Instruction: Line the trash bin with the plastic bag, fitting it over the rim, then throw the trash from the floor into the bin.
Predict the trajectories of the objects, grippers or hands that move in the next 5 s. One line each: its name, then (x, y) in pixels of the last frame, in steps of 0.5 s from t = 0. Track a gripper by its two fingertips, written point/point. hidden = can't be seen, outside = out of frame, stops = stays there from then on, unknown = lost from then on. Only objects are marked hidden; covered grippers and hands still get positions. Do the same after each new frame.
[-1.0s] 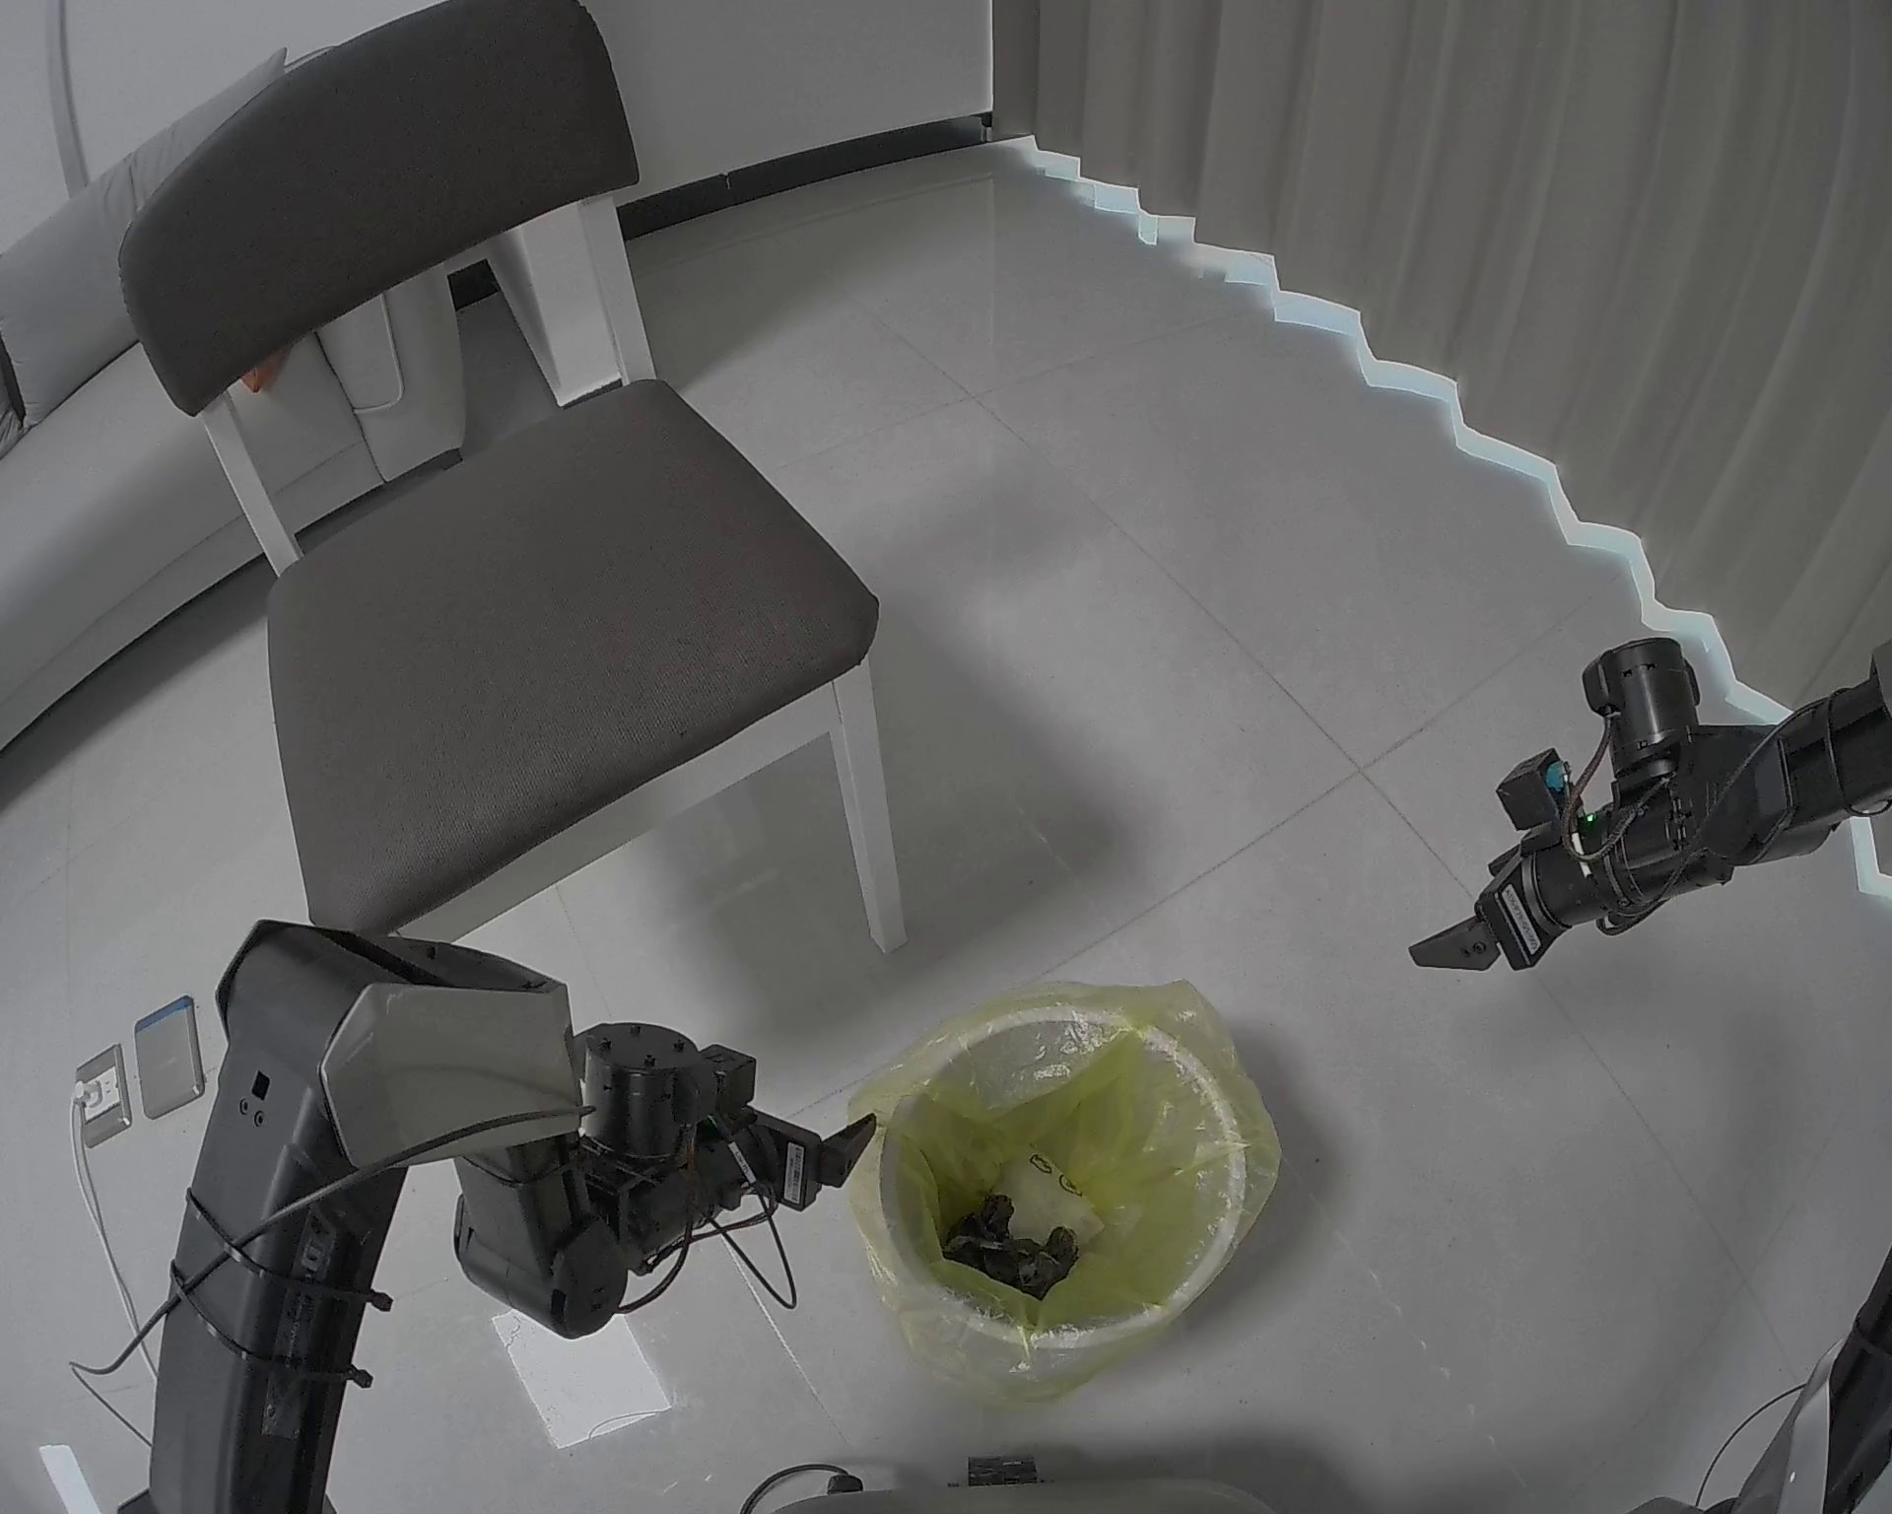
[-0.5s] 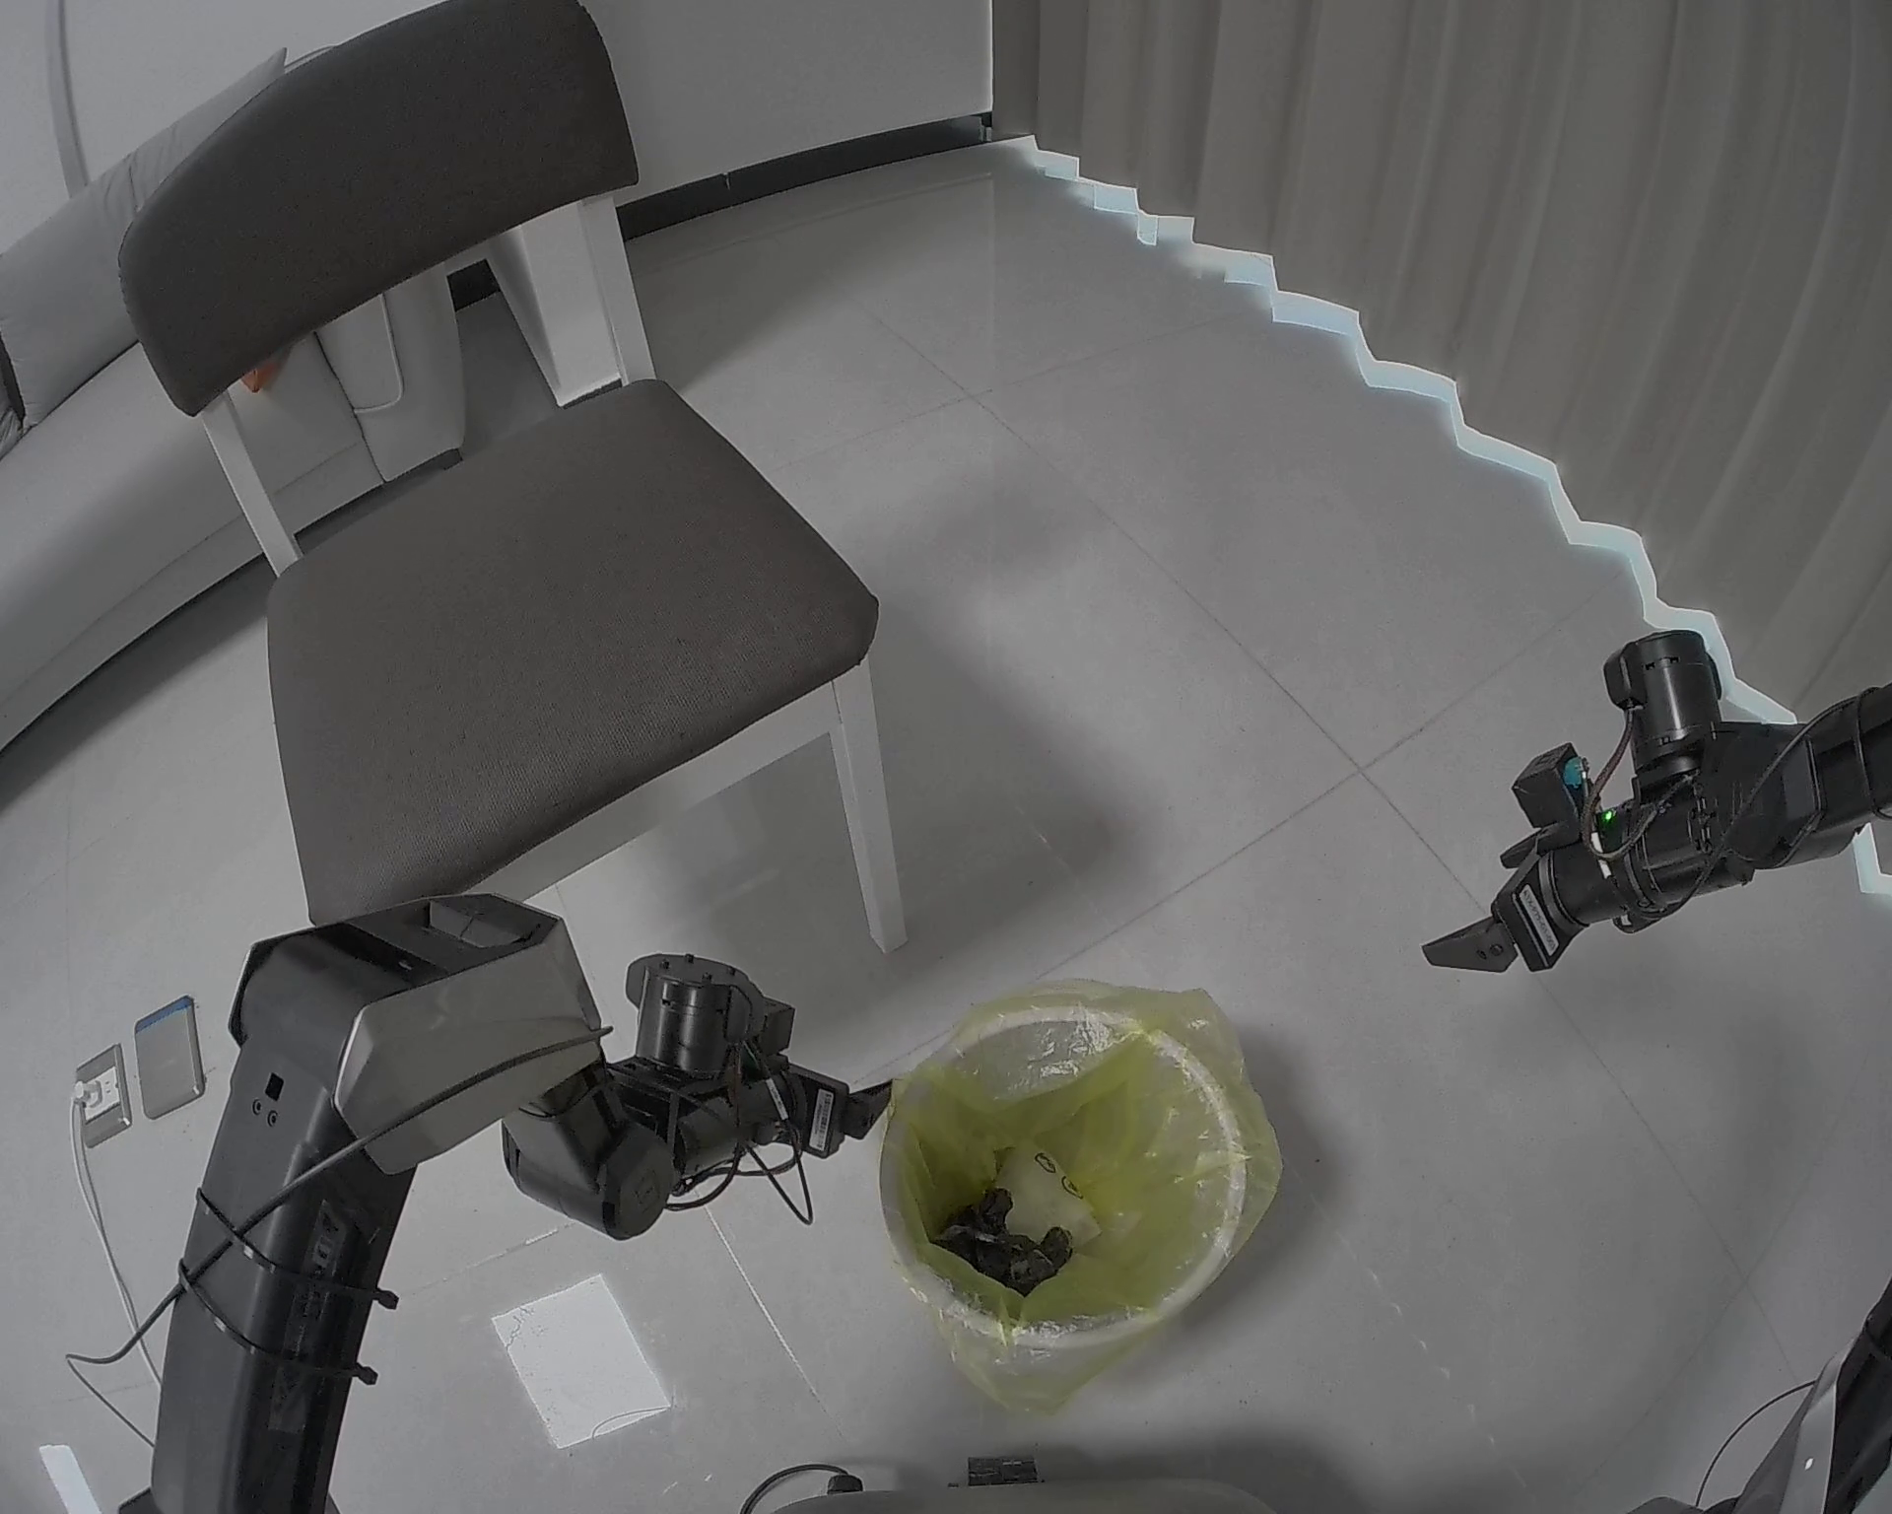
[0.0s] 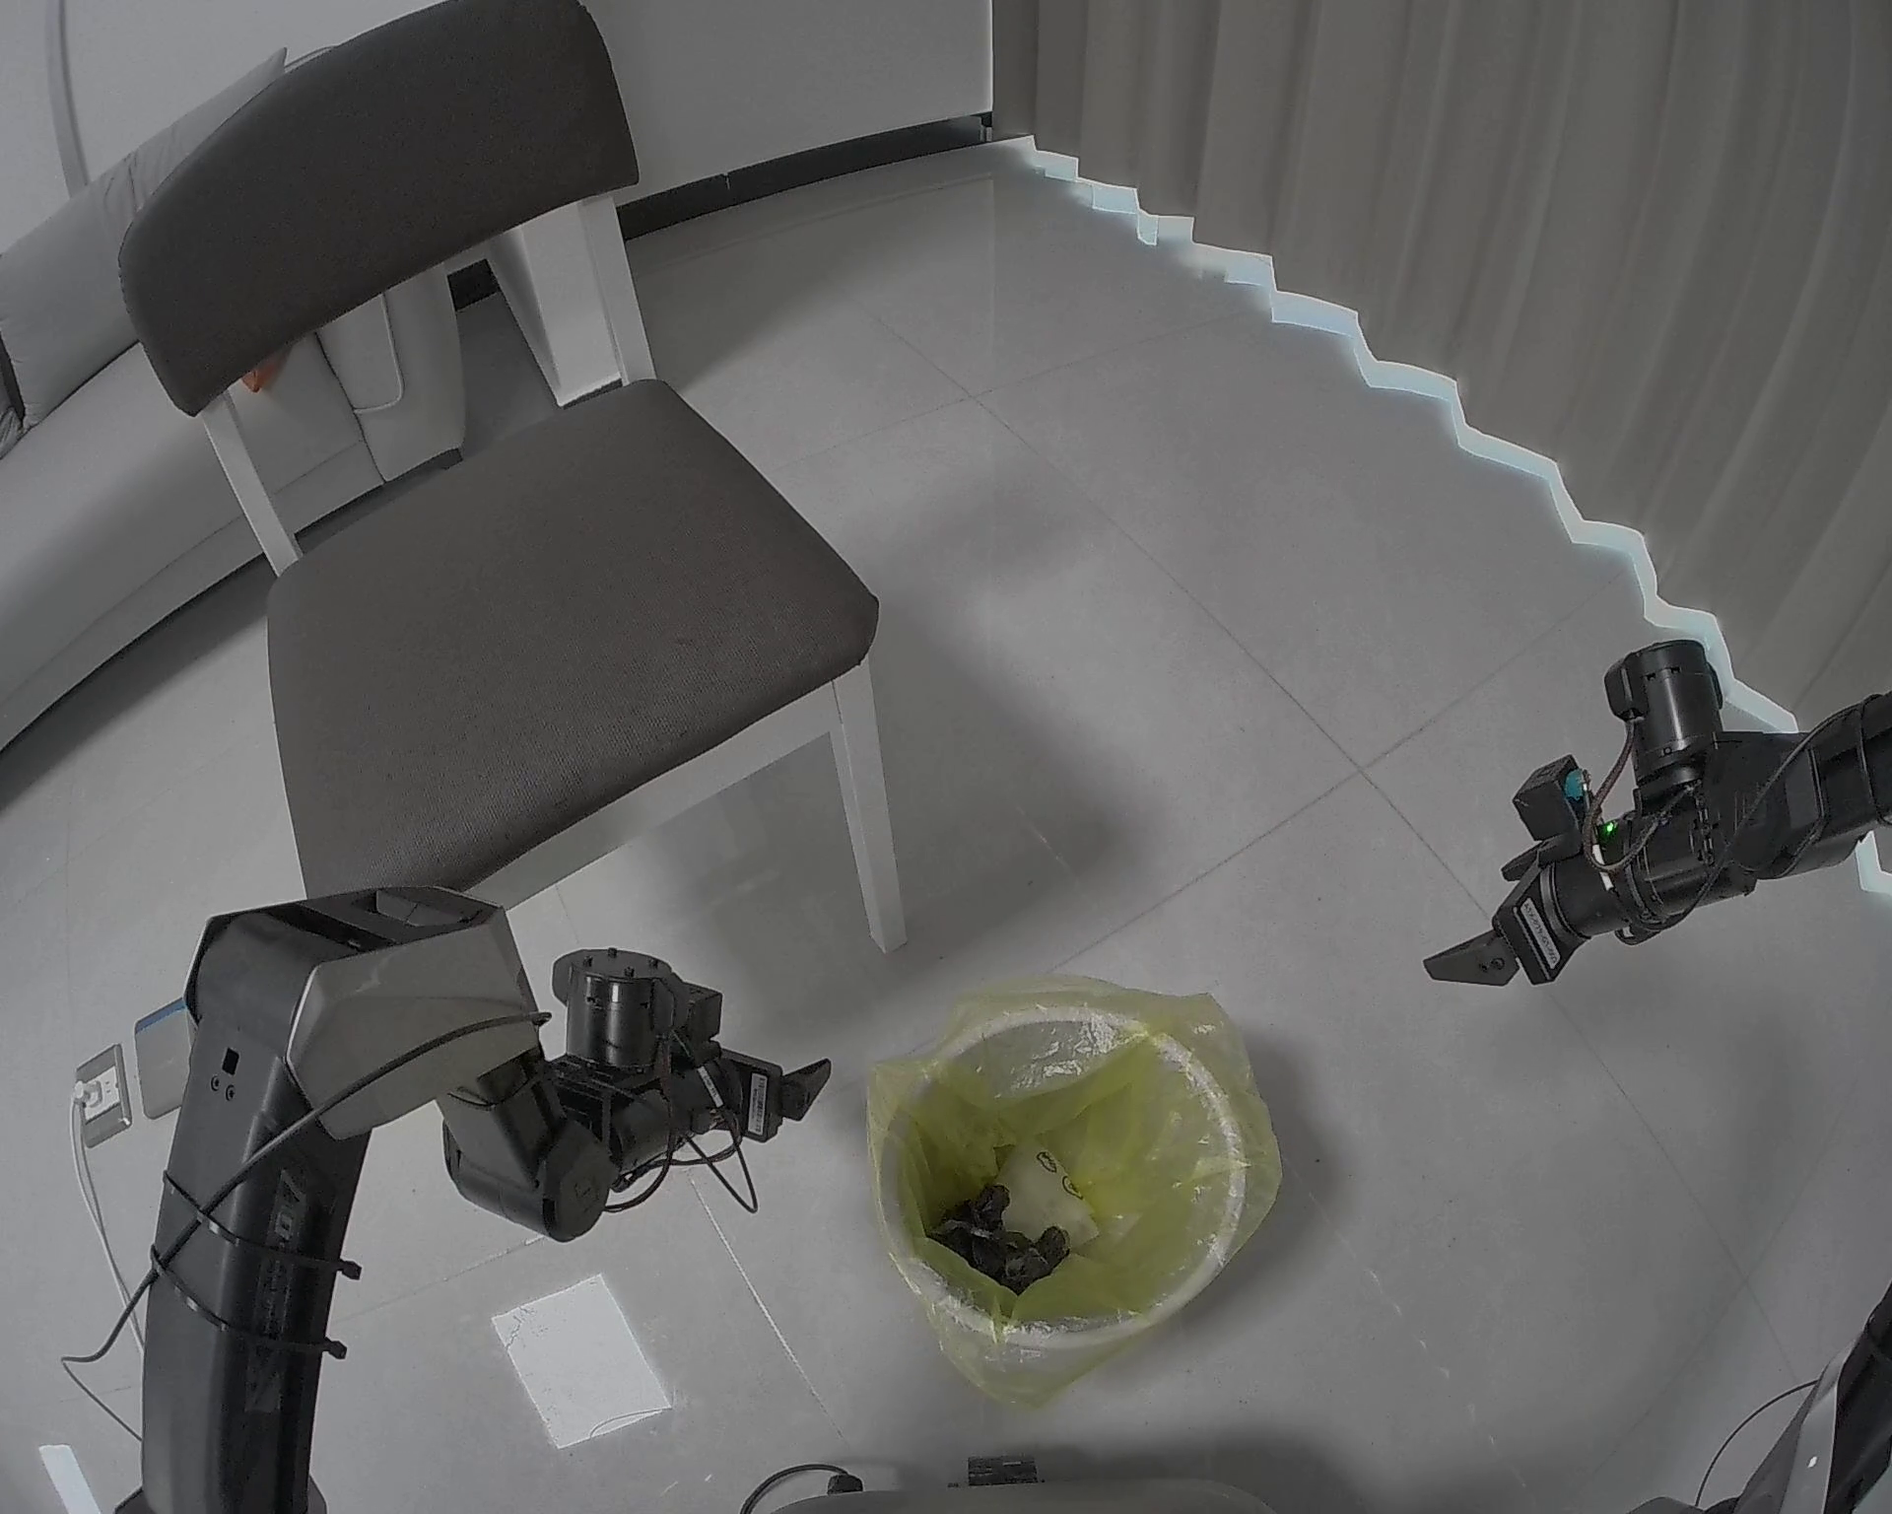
robot's left gripper: (715, 1035)/(826, 1071) (669, 1028)/(784, 1065) (616, 986)/(741, 1025) (586, 977)/(715, 1015) (584, 950)/(715, 984) (595, 906)/(738, 968) (386, 897)/(533, 972) (59, 938)/(160, 1020) outside/(63, 1235) (67, 1196)/(193, 1295) (133, 1264)/(256, 1341)
robot's right gripper: (1431, 961)/(1507, 875) (1334, 955)/(1419, 874) (1199, 978)/(1285, 908) (1160, 1047)/(1240, 980) (1236, 988)/(1319, 924) (1368, 893)/(1461, 824) (1570, 806)/(1677, 742) (1855, 935)/outside (1840, 1269)/outside (1793, 1269)/(1882, 1182) (1808, 1249)/(1888, 1183)

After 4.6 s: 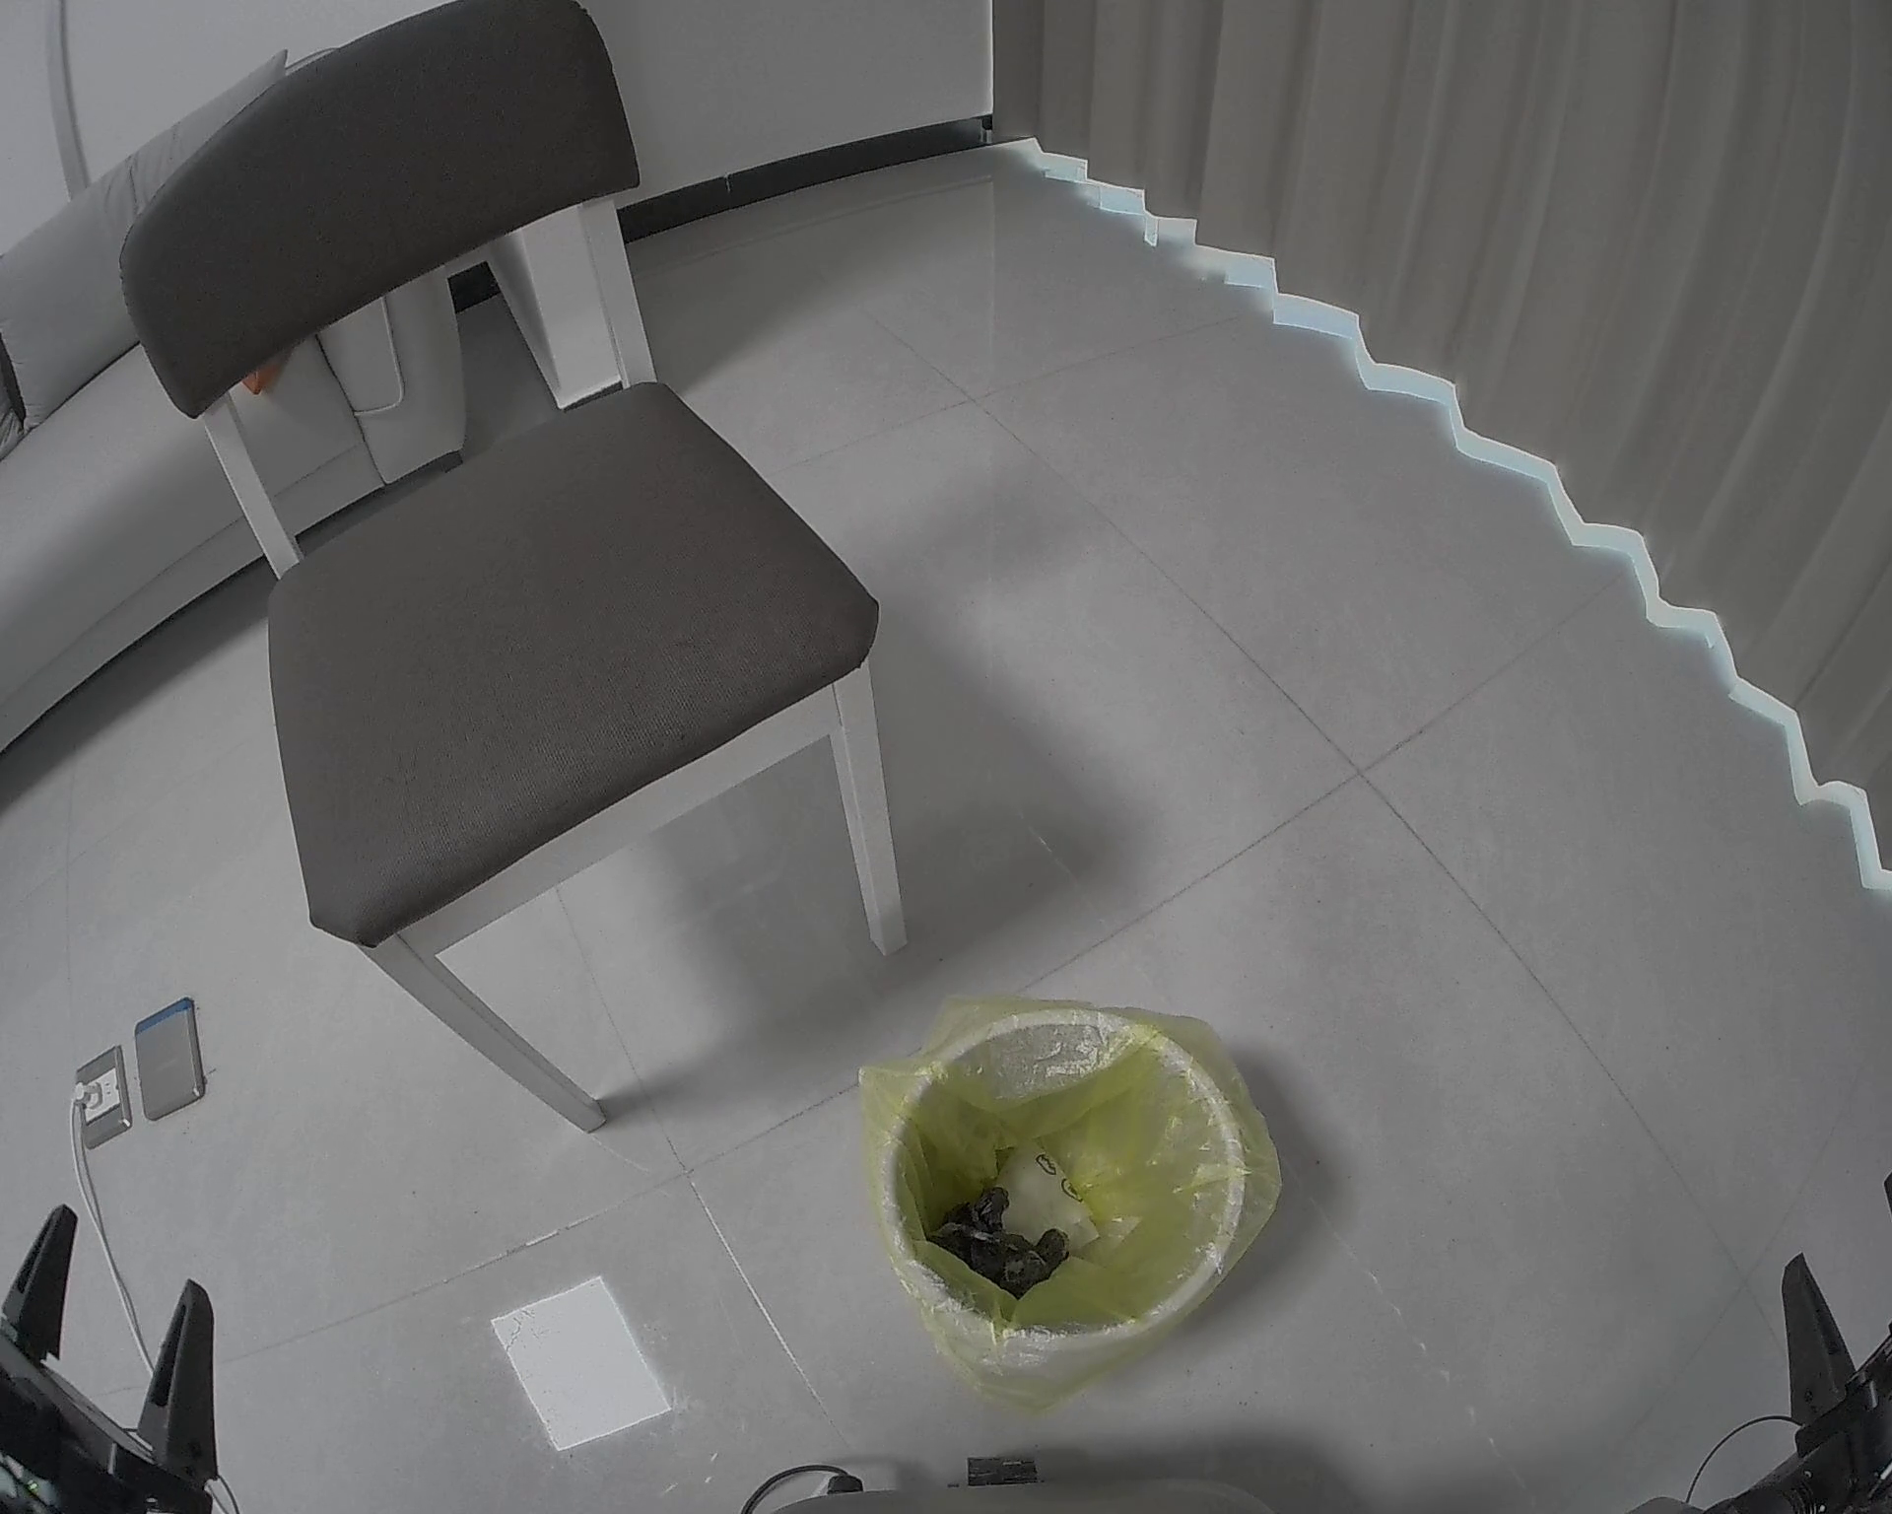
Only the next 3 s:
robot's left gripper: (78, 1218)/(206, 1297) (161, 1277)/(280, 1368) (203, 1301)/(315, 1419) (104, 1258)/(238, 1346) stops

